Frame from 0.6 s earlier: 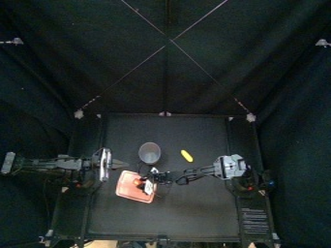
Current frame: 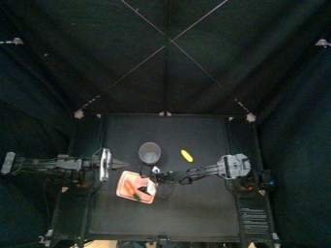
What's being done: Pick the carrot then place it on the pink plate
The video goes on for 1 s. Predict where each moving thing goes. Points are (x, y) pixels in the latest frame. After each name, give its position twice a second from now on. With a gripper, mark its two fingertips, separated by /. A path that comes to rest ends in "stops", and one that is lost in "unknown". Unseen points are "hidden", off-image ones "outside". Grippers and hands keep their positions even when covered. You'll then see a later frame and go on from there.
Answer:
right gripper: (138, 188)/(141, 178) (150, 185)/(154, 171) (174, 183)/(173, 169)

